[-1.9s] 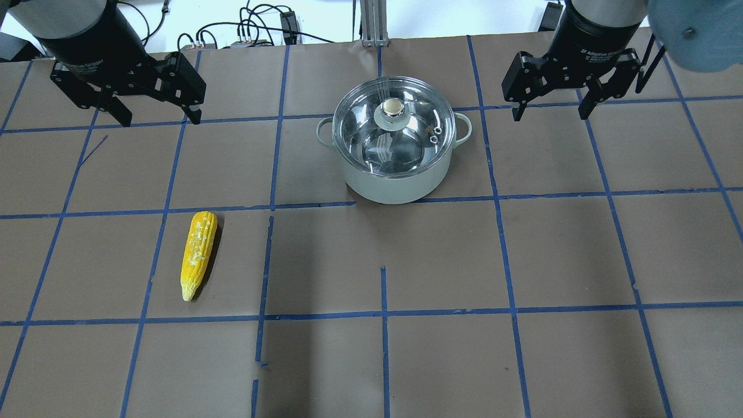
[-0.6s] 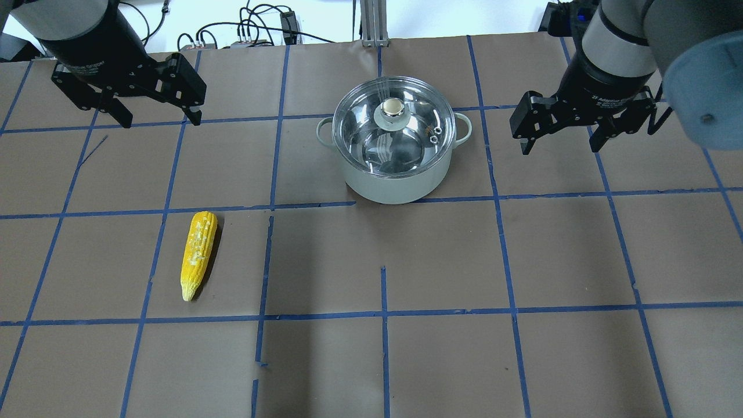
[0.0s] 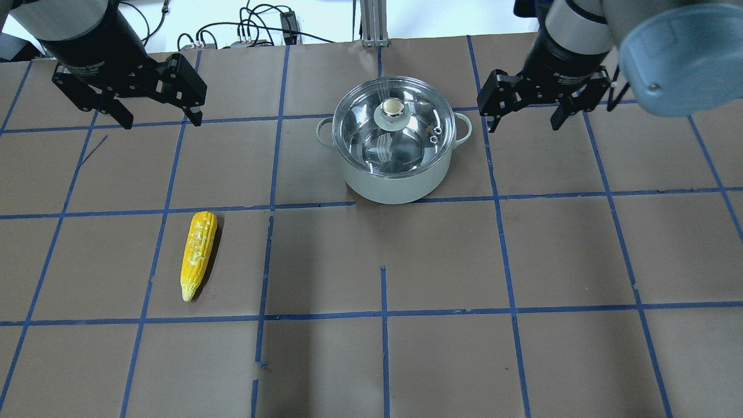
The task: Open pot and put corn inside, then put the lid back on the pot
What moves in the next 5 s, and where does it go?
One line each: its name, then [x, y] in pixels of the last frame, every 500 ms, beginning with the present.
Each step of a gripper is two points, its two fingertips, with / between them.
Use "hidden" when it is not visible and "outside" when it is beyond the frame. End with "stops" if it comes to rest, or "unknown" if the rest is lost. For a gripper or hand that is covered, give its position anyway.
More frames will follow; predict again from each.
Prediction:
glass pot lid: [394, 125] [394, 125] [394, 125] [394, 125] [394, 125] [394, 125] [394, 125] [394, 125] [394, 125] [397, 120] [416, 96]
robot's left gripper: [133, 123]/[197, 120] [133, 123]/[197, 120] [133, 124]/[197, 121] [134, 123]/[197, 120] [136, 123]/[199, 120] [136, 123]/[199, 120] [136, 123]/[199, 120] [136, 123]/[199, 120] [135, 123]/[199, 120] [133, 122]/[197, 120] [120, 144]/[179, 144]
robot's right gripper: [491, 130]/[549, 129] [411, 111]/[462, 106] [372, 108]/[418, 102] [362, 116]/[404, 109] [365, 122]/[405, 115] [368, 123]/[404, 116] [376, 116]/[409, 110] [378, 116]/[406, 111] [379, 116]/[403, 111] [383, 107]/[407, 102] [402, 80]/[427, 74]

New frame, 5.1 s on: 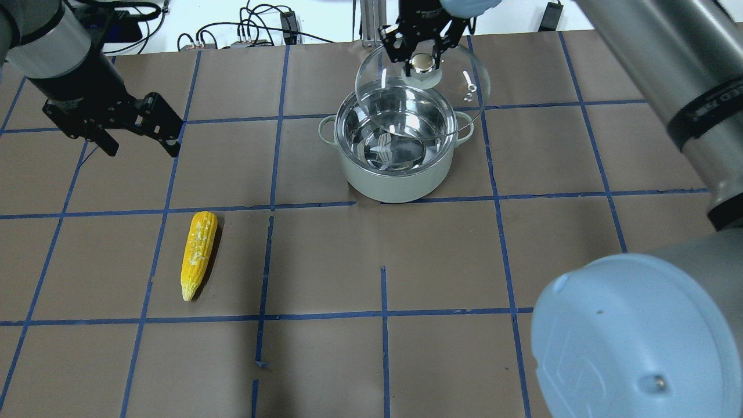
glass pot lid: [423, 88] [494, 69] [565, 51] [584, 49] [584, 49] [585, 48] [585, 48] [583, 49] [582, 50] [569, 51] [541, 53]
yellow corn cob: [199, 254] [199, 254] [199, 254] [199, 252] [201, 247] [223, 206] [269, 157] [329, 123] [361, 121] [386, 124] [403, 134]
robot's left gripper: [117, 158]/[173, 159] [144, 200]/[191, 204] [171, 224]/[212, 229] [179, 242]/[215, 245] [198, 237]/[214, 238] [222, 195]/[235, 195] [266, 141]/[278, 140] [337, 104]/[350, 103] [373, 103]/[385, 103] [362, 106]/[393, 105] [336, 91]/[381, 89]
robot's right gripper: [422, 65]/[447, 59] [522, 25]/[548, 18] [573, 27]/[599, 22] [571, 39]/[596, 34] [572, 36]/[597, 32] [573, 34]/[599, 29] [573, 35]/[598, 31] [571, 37]/[596, 33] [570, 38]/[595, 33] [570, 37]/[595, 32] [547, 36]/[572, 32]

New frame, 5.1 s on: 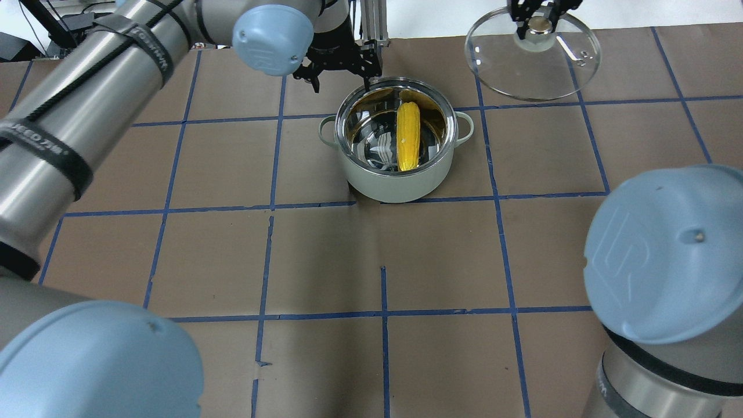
glass pot lid: [533, 53] [453, 75] [420, 89] [407, 98] [402, 104] [400, 111] [399, 118] [398, 120] stops
robot's left gripper: [318, 88]/[364, 87] [230, 99]/[280, 98] [177, 117]/[234, 118] [169, 118]/[228, 120] [166, 121]/[225, 122] [167, 127]/[225, 129] stops
robot's right gripper: [519, 40]/[545, 35] [432, 63]/[457, 59] [399, 81]/[423, 77] [392, 85]/[416, 82] [383, 91]/[407, 89] [385, 107]/[410, 105] stops

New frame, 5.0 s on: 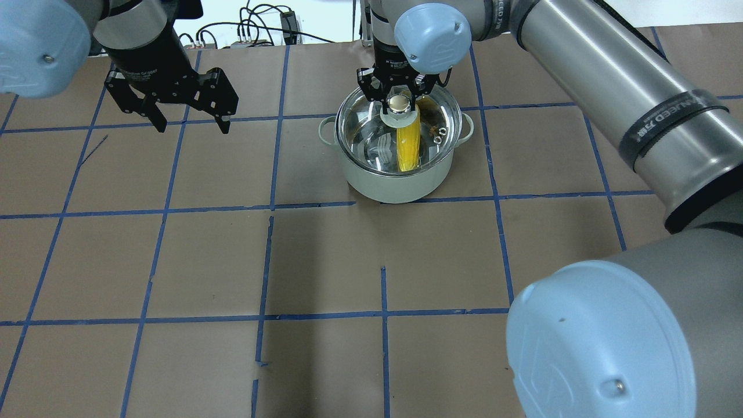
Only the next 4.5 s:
robot's right gripper: [384, 112]/[409, 110] [379, 113]/[403, 111] [378, 115]/[402, 113] [380, 113]/[404, 111] [379, 109]/[407, 107] [376, 92]/[421, 89] [414, 61]/[463, 60] [496, 68]/[555, 67] [520, 138]/[585, 136] [523, 148]/[590, 145]

